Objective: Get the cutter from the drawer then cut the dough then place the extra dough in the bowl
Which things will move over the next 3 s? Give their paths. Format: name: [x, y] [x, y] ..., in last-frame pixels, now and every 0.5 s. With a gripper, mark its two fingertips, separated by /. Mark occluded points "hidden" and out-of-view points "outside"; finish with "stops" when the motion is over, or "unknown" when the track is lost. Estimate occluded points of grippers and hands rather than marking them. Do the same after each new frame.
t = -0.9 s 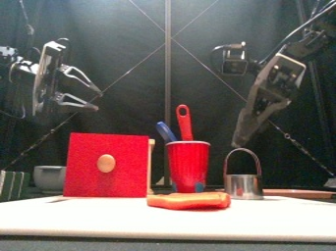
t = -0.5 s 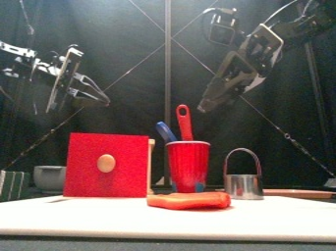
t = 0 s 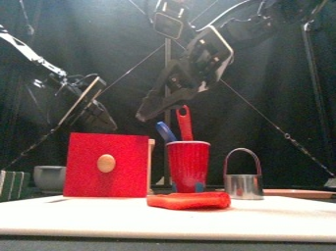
red drawer with wooden knob: [107, 165] [107, 165] [107, 165] [108, 166] [110, 166] [112, 167] [114, 167]
left gripper: [116, 127]/[114, 129] [118, 143]/[116, 145] stops
right gripper: [141, 121]/[138, 117] [90, 143]/[87, 139] [71, 167]/[69, 162] [72, 162]/[70, 159] [78, 165]/[76, 162] [82, 166]/[81, 162] [87, 166]/[86, 163]

